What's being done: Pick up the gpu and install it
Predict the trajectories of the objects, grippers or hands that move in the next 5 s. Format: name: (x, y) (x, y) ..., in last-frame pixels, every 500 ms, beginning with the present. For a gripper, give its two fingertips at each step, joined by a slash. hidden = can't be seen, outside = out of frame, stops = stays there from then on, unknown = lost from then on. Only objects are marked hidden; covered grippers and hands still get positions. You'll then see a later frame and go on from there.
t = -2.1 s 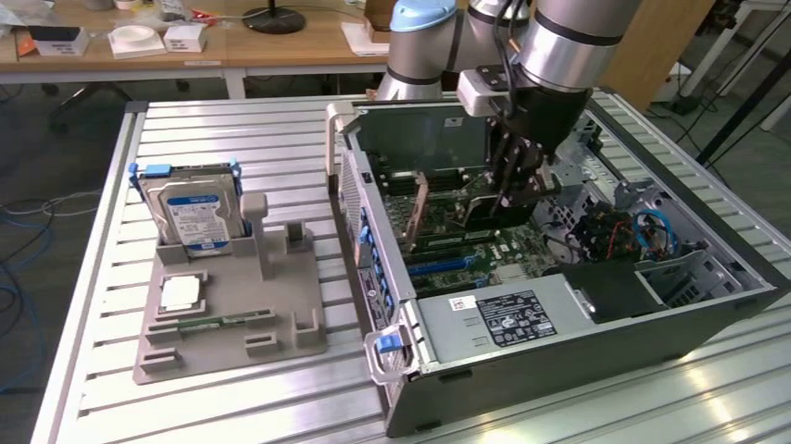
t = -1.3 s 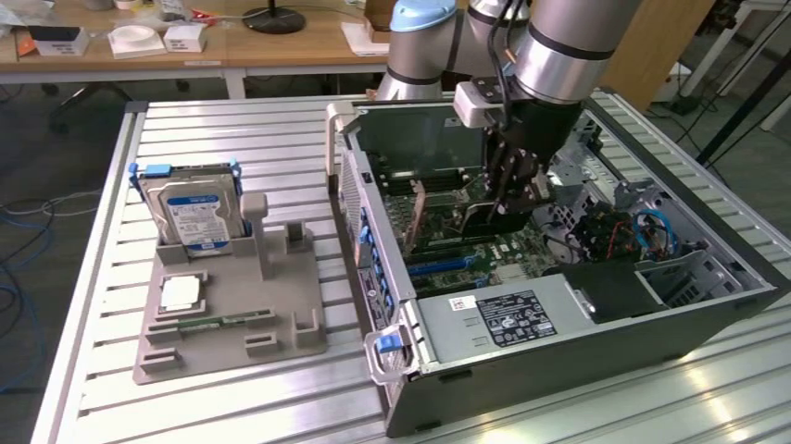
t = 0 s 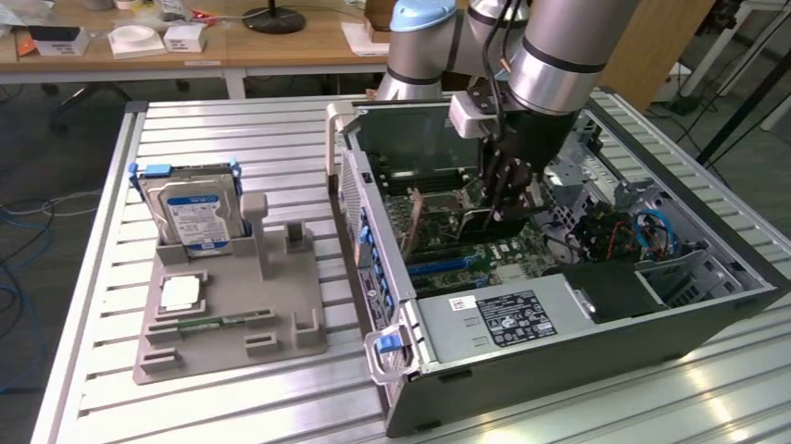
graphics card: (466, 226) (461, 231) (457, 234) (456, 236) (454, 238) (452, 239) stops
gripper: (484, 218)/(489, 227) (477, 224)/(482, 233) (475, 226)/(480, 235) (473, 228)/(478, 238) (471, 230)/(476, 239) (470, 232)/(474, 241) (468, 233)/(472, 242) stops

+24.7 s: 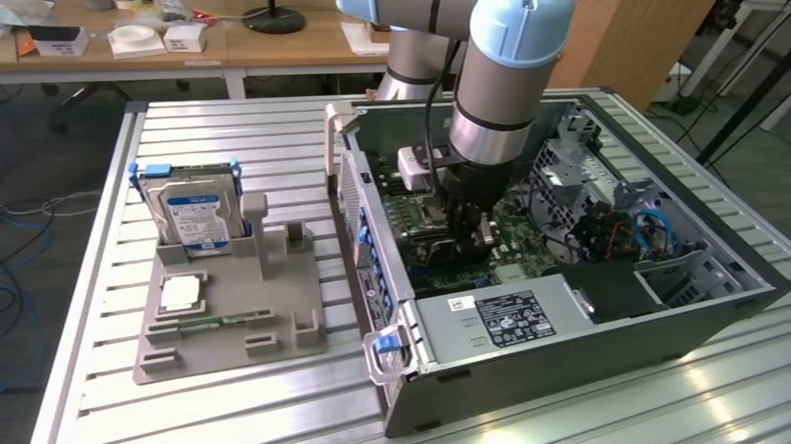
gripper: (450, 247)/(454, 257) (449, 248)/(453, 257) (449, 248)/(453, 257) (448, 246)/(453, 259) (446, 240)/(456, 264) (446, 234)/(459, 264) (448, 226)/(462, 257) (449, 223)/(463, 254) (449, 224)/(463, 254) (452, 232)/(459, 248) (454, 237)/(456, 243)

